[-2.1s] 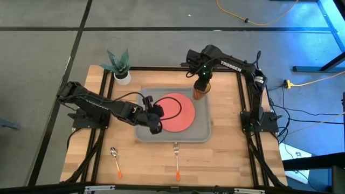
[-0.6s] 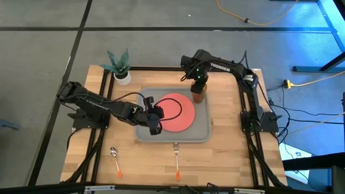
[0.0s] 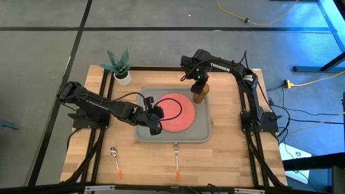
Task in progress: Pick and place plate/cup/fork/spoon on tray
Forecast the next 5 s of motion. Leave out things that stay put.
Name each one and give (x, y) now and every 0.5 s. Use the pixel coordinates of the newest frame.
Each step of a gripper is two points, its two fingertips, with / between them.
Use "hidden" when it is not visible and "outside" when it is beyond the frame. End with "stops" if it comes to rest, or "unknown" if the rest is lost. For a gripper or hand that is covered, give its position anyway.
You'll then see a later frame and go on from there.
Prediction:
robot's left gripper: (163, 114)/(163, 114) (163, 114)/(163, 114) (163, 115)/(163, 115) (147, 128)/(147, 128) (130, 148)/(130, 148) (118, 158)/(120, 159) (114, 160)/(116, 160) stops
robot's right gripper: (202, 89)/(203, 87) (197, 83)/(198, 81) (198, 83)/(199, 81) (201, 87)/(202, 84) (204, 97)/(203, 94) (203, 105)/(202, 102) (199, 105)/(199, 102) stops

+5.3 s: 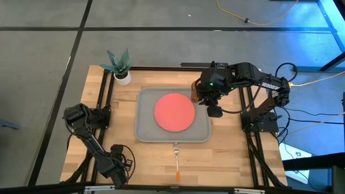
spoon with orange handle: hidden (116, 160) (125, 148) (137, 126) (141, 116) (142, 114) (142, 114) (142, 114) hidden (142, 114) (142, 114)
robot's left gripper: (114, 161)/(114, 161) (117, 159)/(117, 159) (130, 147)/(130, 147) (140, 125)/(140, 125) (142, 113)/(142, 113) (142, 112)/(143, 112) (141, 112)/(141, 112) (141, 110)/(141, 110) (143, 116)/(143, 116) (135, 136)/(135, 136) (127, 145)/(127, 145)
robot's right gripper: (199, 105)/(199, 102) (199, 105)/(199, 102) (199, 105)/(199, 102) (200, 105)/(199, 102) (200, 105)/(199, 102) (200, 105)/(199, 102) (200, 105)/(200, 102) (201, 105)/(200, 102) (204, 116)/(203, 112) (190, 137)/(191, 134) (177, 152)/(178, 150)

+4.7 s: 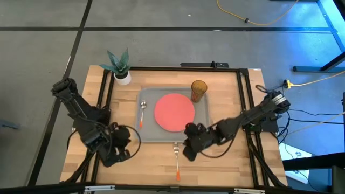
robot's left gripper: (131, 141)/(131, 141) (127, 146)/(127, 146) (126, 146)/(126, 146) (126, 147)/(126, 147) (124, 148)/(124, 148) stops
robot's right gripper: (183, 144)/(184, 142) (176, 153)/(177, 151) (175, 152)/(177, 150) (173, 162)/(175, 160) (174, 157)/(177, 155) (178, 159)/(181, 157) (174, 161)/(177, 160) (176, 159)/(179, 157) stops

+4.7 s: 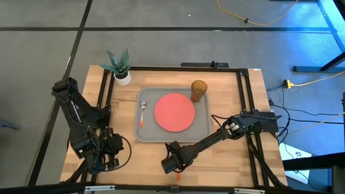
fork with orange handle: (177, 162) (177, 162) (177, 162) (177, 161) (172, 159) (164, 147) (159, 139) (155, 131) hidden hidden (147, 114)
robot's left gripper: (124, 149)/(124, 149) (124, 149)/(124, 149) (124, 149)/(124, 149) (124, 149)/(124, 149) (124, 149)/(124, 149) (124, 149)/(124, 149) (124, 149)/(124, 149) (125, 148)/(125, 148) (131, 137)/(131, 139) (136, 128)/(136, 130) (135, 129)/(135, 132)
robot's right gripper: (175, 159)/(178, 157) (175, 159)/(177, 158) (173, 159)/(176, 158) (175, 158)/(175, 158) (169, 158)/(169, 158) (162, 147)/(162, 147) (157, 138)/(157, 138) (154, 134)/(154, 134) (154, 136)/(154, 136) (154, 136)/(154, 136) (147, 118)/(147, 118)

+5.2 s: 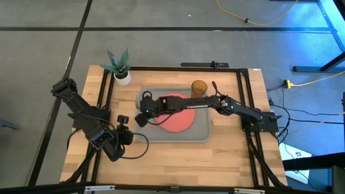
fork with orange handle: (147, 114) (147, 113) (150, 112) (151, 113) (153, 113) (154, 113) (154, 113) (154, 114) (154, 114) (152, 115) (151, 115)
robot's left gripper: (132, 132)/(131, 135) (124, 135)/(124, 138) (122, 138)/(121, 141) (121, 139)/(121, 141) (121, 139)/(121, 141) (121, 139)/(121, 141) (121, 139)/(121, 141) (121, 139)/(121, 141) (120, 139)/(120, 142) (120, 140)/(119, 142) (122, 138)/(122, 141)
robot's right gripper: (142, 114)/(142, 114) (143, 110)/(143, 110) (148, 110)/(148, 110) (147, 110)/(148, 109) (150, 109)/(150, 109) (152, 108)/(153, 108) (151, 110)/(152, 110) (151, 111)/(152, 111) (151, 111)/(151, 111) (149, 111)/(150, 110) (147, 115)/(148, 115)

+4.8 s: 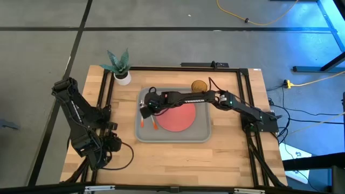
robot's left gripper: (120, 139)/(120, 142) (129, 134)/(129, 137) (142, 123)/(142, 123) (152, 119)/(152, 119) (155, 117)/(155, 117) (155, 117)/(155, 117) (153, 119)/(153, 119) (149, 119)/(149, 119) (146, 114)/(146, 114) stops
robot's right gripper: (148, 111)/(149, 111) (161, 119)/(161, 118) (178, 122)/(178, 122) (182, 130)/(182, 129) stops

